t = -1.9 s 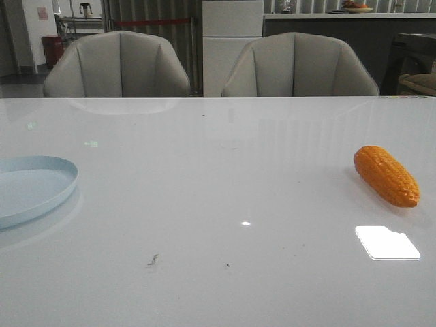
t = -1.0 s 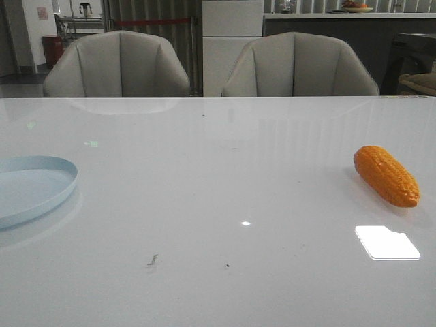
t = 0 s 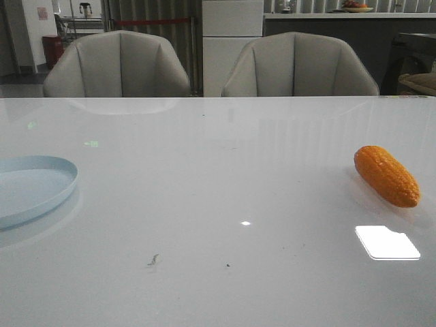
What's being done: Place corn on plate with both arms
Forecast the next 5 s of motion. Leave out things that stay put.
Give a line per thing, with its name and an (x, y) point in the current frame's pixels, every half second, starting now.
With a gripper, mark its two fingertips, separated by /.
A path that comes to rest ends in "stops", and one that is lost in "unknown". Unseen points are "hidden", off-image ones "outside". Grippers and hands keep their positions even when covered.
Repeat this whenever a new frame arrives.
light blue plate: (1, 193) (1, 193) (1, 193) (1, 193) (1, 193) (1, 193) (1, 193) (0, 191) (0, 189) (29, 193) (135, 198)
robot's left gripper: outside outside outside outside outside outside outside outside outside outside (88, 196)/(95, 194)

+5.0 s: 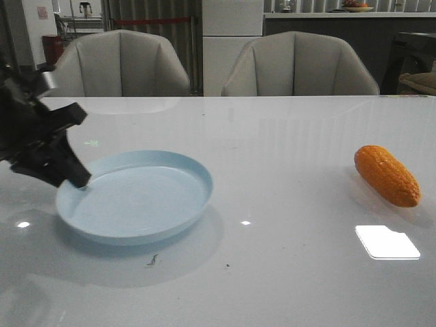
light blue plate: (134, 198) (197, 200) (196, 211) (197, 214) stops
robot's left gripper: (86, 197)/(93, 194) (144, 201)/(151, 198) (144, 211)/(151, 209) (137, 214)/(159, 205) (98, 117)/(119, 108) outside/(10, 1) outside outside stops
robot's right gripper: outside outside outside outside outside outside outside outside (376, 119)/(413, 120) (363, 164)/(397, 165) (361, 179)/(394, 179)

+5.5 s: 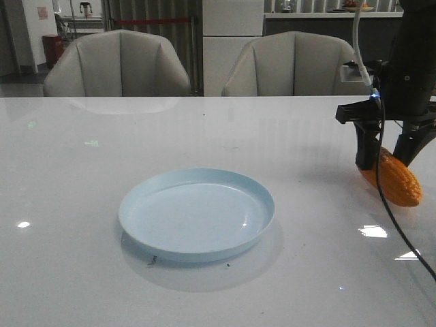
orange corn cob: (390, 176) (327, 124) (240, 112) (210, 179) (208, 194) (208, 205) stops
robot's right gripper: (362, 177)/(392, 177) (320, 112)/(347, 111) (209, 115)/(233, 113) (177, 184)/(201, 177) (178, 199)/(202, 191) (172, 178)/(202, 169) outside outside outside outside outside

